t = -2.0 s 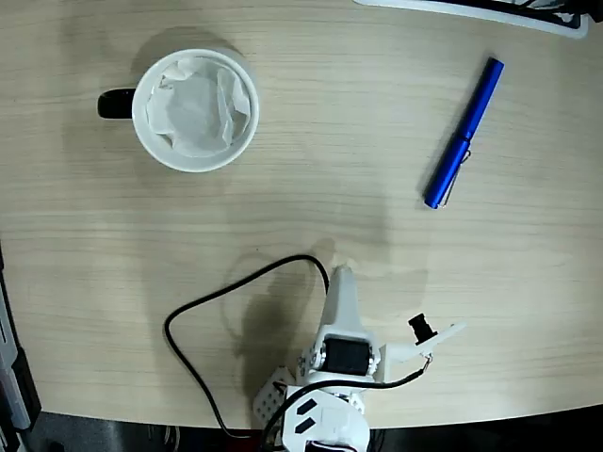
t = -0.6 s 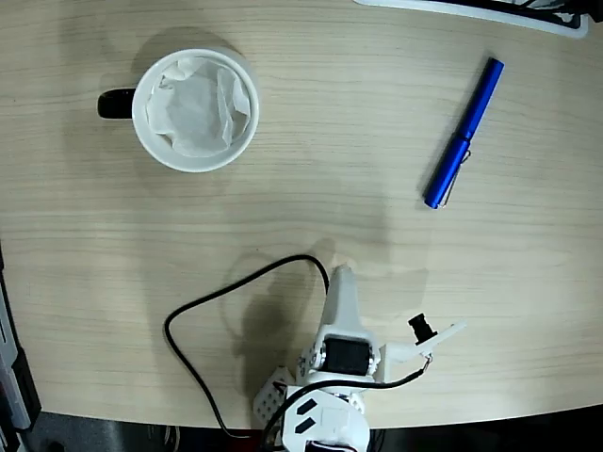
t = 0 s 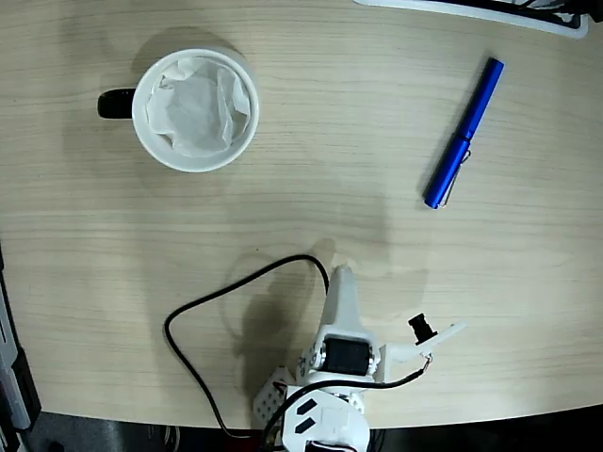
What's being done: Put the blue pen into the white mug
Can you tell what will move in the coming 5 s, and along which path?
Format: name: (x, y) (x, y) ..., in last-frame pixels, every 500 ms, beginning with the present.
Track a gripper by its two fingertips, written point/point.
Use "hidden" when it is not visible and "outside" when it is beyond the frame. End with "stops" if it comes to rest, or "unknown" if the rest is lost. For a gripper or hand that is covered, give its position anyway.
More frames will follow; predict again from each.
white robot gripper: (342, 267)/(345, 270) (342, 267)/(345, 270) (342, 267)/(345, 270) (344, 270)/(346, 273) (362, 275)/(360, 278) (396, 248)/(399, 262) (413, 188)/(441, 239) (405, 180)/(456, 214) (415, 175)/(463, 204) (416, 174)/(463, 195) (436, 168)/(476, 189)

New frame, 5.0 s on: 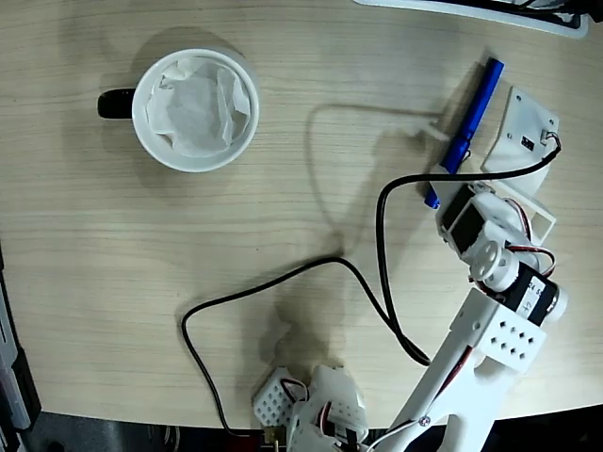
blue pen: (464, 134) (464, 133) (470, 142) (466, 151) (439, 178) (396, 238) (303, 240) (208, 232) (136, 211) (128, 177) (177, 129)
white robot gripper: (436, 168)/(476, 189) (430, 174)/(467, 188) (434, 175)/(455, 189) (430, 183)/(450, 195) (392, 208)/(409, 224) (335, 246)/(342, 270) (235, 238)/(239, 260) (134, 225)/(137, 244) (71, 213)/(71, 234) (54, 197)/(46, 220) (77, 176)/(60, 203)

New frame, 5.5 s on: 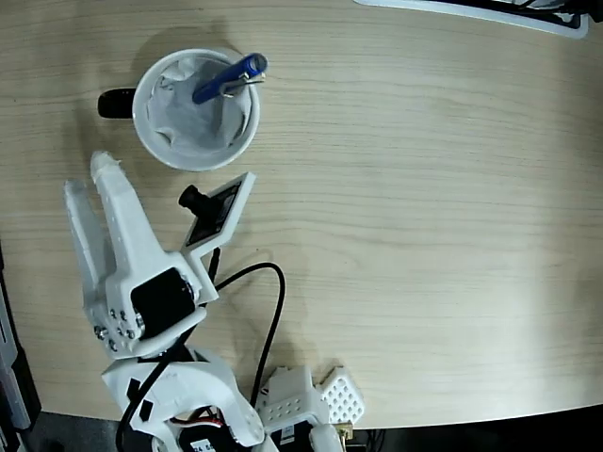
white robot gripper: (102, 155)/(74, 185) (225, 198)/(210, 215) (348, 240)/(346, 246) (344, 255)/(342, 259) (340, 269)/(339, 273) (337, 281)/(336, 283) stops

